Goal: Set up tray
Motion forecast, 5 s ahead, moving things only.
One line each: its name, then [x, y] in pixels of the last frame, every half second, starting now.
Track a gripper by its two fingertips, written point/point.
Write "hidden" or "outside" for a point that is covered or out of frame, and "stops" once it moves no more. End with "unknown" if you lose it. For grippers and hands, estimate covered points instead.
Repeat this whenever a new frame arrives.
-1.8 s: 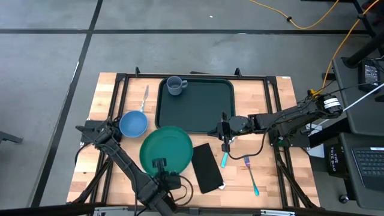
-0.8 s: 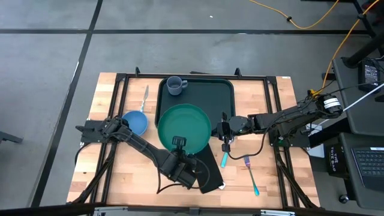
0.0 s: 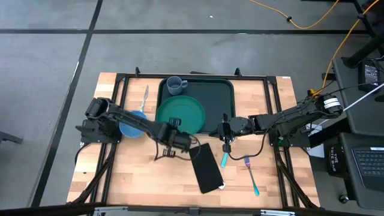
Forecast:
robot's left gripper: [177, 136]/[177, 136] [178, 130]/[178, 130] [180, 132]/[180, 132] [179, 132]/[179, 134] [179, 135]/[179, 138] [167, 131]/[167, 134] [150, 129]/[152, 132] [145, 129]/[147, 131] [142, 132]/[144, 134] [142, 134]/[144, 136] [143, 136]/[143, 136]

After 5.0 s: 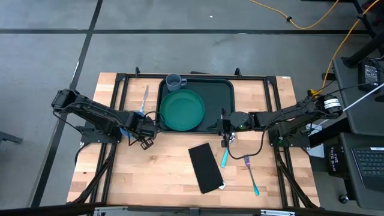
blue bowl: [133, 124] [138, 121] [144, 116] [149, 111] [156, 109] [165, 106] [173, 107] [178, 107] [179, 105] stops
robot's left gripper: [143, 136]/[143, 136] [147, 136]/[147, 136] [151, 130]/[151, 130] [154, 126]/[154, 126] [161, 126]/[161, 126] [167, 121]/[167, 121] [175, 125]/[175, 125] [178, 117]/[178, 117] [178, 117]/[178, 117] [178, 114]/[178, 115] [179, 114]/[178, 117]

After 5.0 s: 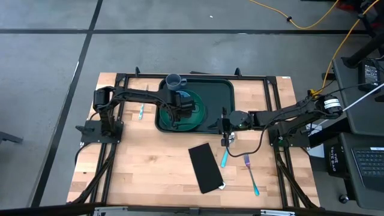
robot's left gripper: [179, 114]/[178, 117] [181, 109]/[180, 114] [176, 115]/[176, 117] [175, 137]/[175, 137] [177, 145]/[177, 145] [176, 149]/[176, 149] [178, 161]/[178, 161] [179, 158]/[179, 158] stops
robot's right gripper: [208, 129]/[207, 128] [208, 129]/[208, 128] [208, 130]/[208, 129] [208, 132]/[208, 131] [208, 135]/[208, 135] [214, 154]/[214, 154] [227, 168]/[227, 168] [228, 179]/[228, 179] [230, 189]/[230, 189] [232, 191]/[230, 188] [227, 194]/[223, 185]

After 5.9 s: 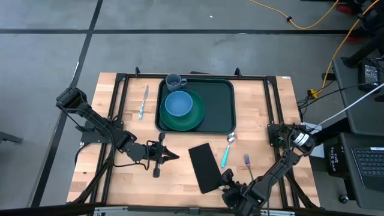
black folded napkin: [206, 168] [206, 168] [206, 168] [206, 169] [207, 166] [208, 164] [209, 166] [210, 165] [207, 147] [210, 128] [215, 111]
robot's left gripper: [179, 158]/[179, 158] [179, 158]/[179, 158] [179, 158]/[179, 158] [179, 158]/[179, 158] [179, 158]/[179, 158] [179, 158]/[179, 158] [179, 161]/[179, 161] [175, 156]/[175, 156] [171, 142]/[171, 142] [173, 133]/[173, 133] [175, 120]/[175, 120]
robot's right gripper: [223, 189]/[219, 181] [222, 186]/[219, 178] [221, 184]/[218, 177] [221, 184]/[220, 181] [220, 183]/[219, 182] [217, 180]/[217, 179] [215, 175]/[215, 175] [216, 165]/[216, 164] [212, 147]/[212, 146] [218, 123]/[218, 122] [218, 105]/[218, 104]

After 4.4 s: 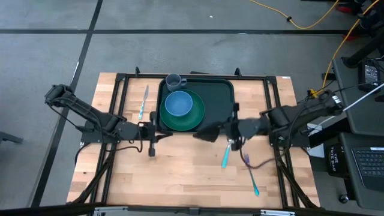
black folded napkin: [209, 132] [214, 114] [217, 98] [218, 88] [217, 87] [218, 90] [218, 93] [218, 96] [218, 98] stops
robot's left gripper: [173, 134]/[173, 134] [174, 124]/[174, 124] [175, 115]/[175, 115] [173, 104]/[173, 104] [172, 100]/[172, 100] stops
robot's right gripper: [217, 127]/[217, 126] [218, 108]/[218, 108] [221, 94]/[221, 93] [222, 82]/[222, 82] [221, 77]/[221, 77] [222, 82]/[221, 81] [220, 94]/[220, 93] [222, 102]/[221, 101] [221, 105]/[221, 104] [223, 109]/[223, 109] [224, 111]/[223, 109]

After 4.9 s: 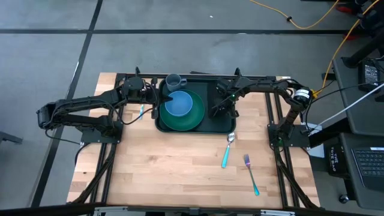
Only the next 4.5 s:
robot's left gripper: [173, 99]/[173, 99] [173, 99]/[173, 99] [173, 99]/[173, 99] [173, 99]/[173, 99] [172, 99]/[172, 99] [172, 103]/[172, 103] [172, 108]/[172, 108] [174, 115]/[174, 115] stops
robot's right gripper: [224, 110]/[223, 109] [224, 112]/[223, 109] [224, 113]/[224, 110] [224, 115]/[224, 111] [221, 105]/[221, 104] [218, 116]/[218, 115] [220, 133]/[220, 133] [230, 148]/[230, 148] [242, 164]/[242, 164] [251, 167]/[252, 167]

